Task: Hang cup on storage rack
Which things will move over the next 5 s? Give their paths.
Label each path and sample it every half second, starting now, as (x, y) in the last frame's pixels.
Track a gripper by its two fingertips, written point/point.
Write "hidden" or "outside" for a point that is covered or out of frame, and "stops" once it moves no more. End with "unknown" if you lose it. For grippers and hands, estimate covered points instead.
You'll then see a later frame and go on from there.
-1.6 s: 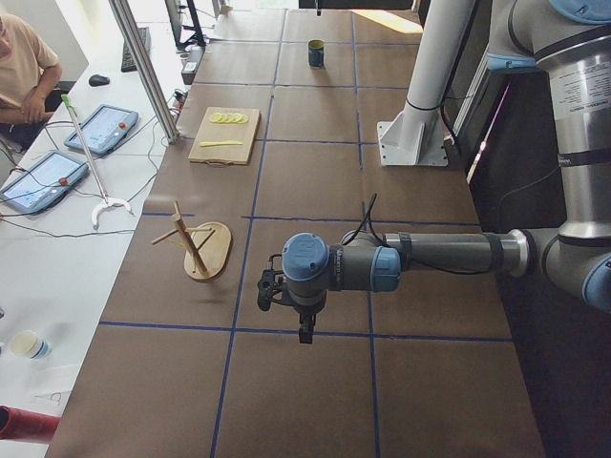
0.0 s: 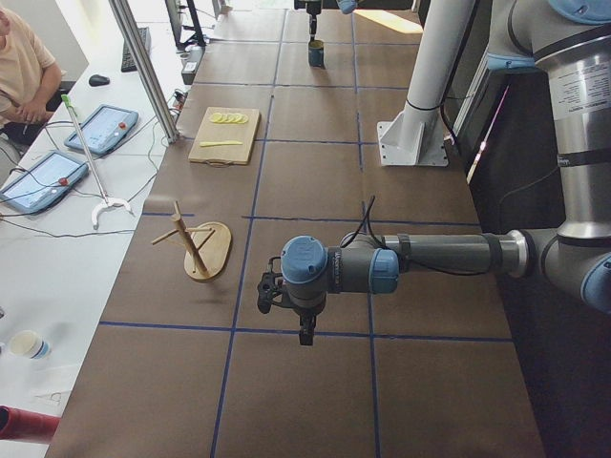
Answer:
dark teal mug: (316, 53) (316, 54) (317, 55) (316, 56) (310, 59) (306, 68) (308, 100) (311, 125) (313, 128) stops
robot's right gripper: (312, 39)/(311, 32) (317, 48)/(315, 40) (318, 53)/(317, 45) (317, 51)/(317, 51) (315, 51)/(315, 50) (303, 66)/(303, 65) (308, 101)/(308, 101) (315, 120)/(315, 119) (315, 122)/(315, 121) (313, 126)/(315, 119) (312, 116)/(315, 105)

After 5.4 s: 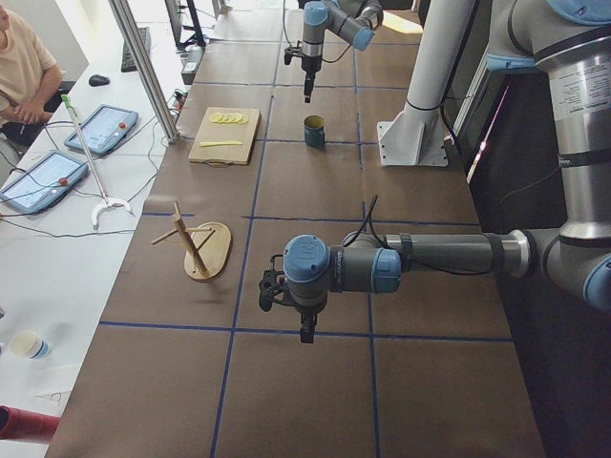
robot's left gripper: (309, 334)/(313, 300) (306, 333)/(311, 299) (289, 322)/(296, 289) (277, 312)/(286, 279) (258, 278)/(276, 251) (268, 225)/(289, 206) (283, 184)/(305, 170) (314, 150)/(333, 140) (317, 142)/(334, 132) (312, 142)/(329, 133) (311, 144)/(326, 135)
robot's right gripper: (307, 99)/(309, 88) (289, 61)/(288, 51) (295, 28)/(292, 19) (317, 13)/(315, 5) stops

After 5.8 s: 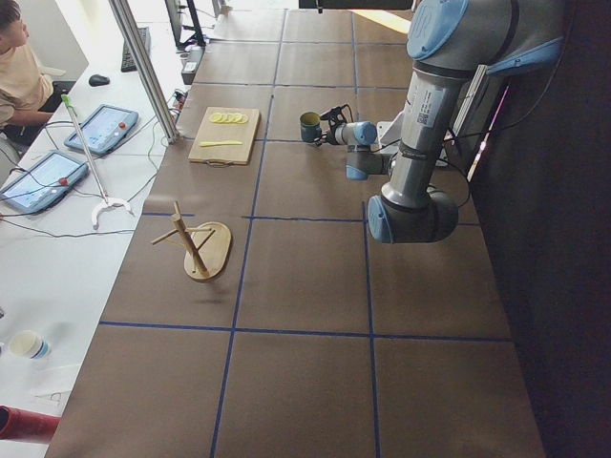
dark teal mug: (310, 128) (297, 108) (284, 88) (242, 86) (194, 104) (176, 134) (168, 163) (174, 182) (173, 196) (172, 208) (171, 211)
robot's left gripper: (315, 138)/(319, 136) (314, 117)/(317, 114) (299, 93)/(300, 88) (264, 81)/(262, 76) (206, 98)/(202, 94) (184, 127)/(180, 125) (183, 156)/(179, 154) (188, 174)/(184, 172) (184, 186)/(179, 185) (187, 201)/(183, 199) (194, 206)/(182, 202)

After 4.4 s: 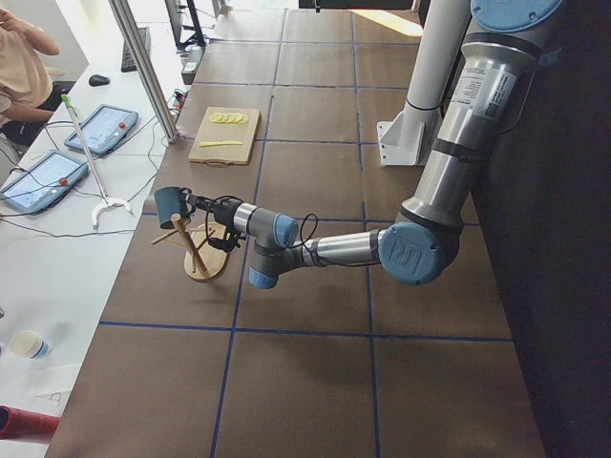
robot's left gripper: (186, 197)/(182, 196) (192, 205)/(182, 202) (200, 206)/(181, 199) (210, 209)/(192, 202) (241, 211)/(226, 198) (266, 234)/(265, 206) (259, 262)/(272, 236) (230, 288)/(251, 269) (236, 312)/(259, 291) (287, 333)/(296, 300) (298, 340)/(303, 305)

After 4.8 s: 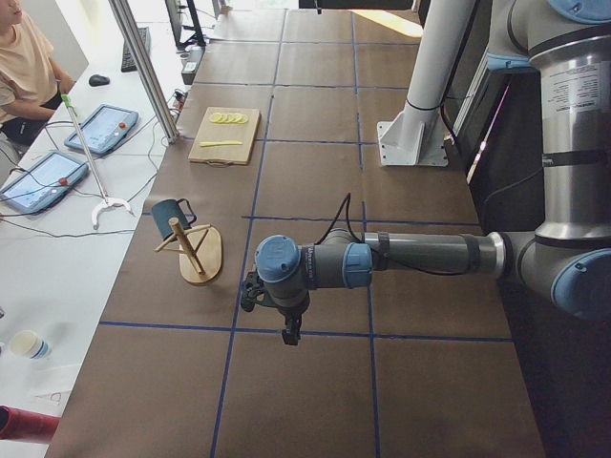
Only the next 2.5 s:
robot's left gripper: (297, 338)/(302, 303) (295, 338)/(301, 304) (293, 338)/(299, 304) (295, 340)/(301, 305) (299, 343)/(304, 308) (308, 350)/(311, 314)

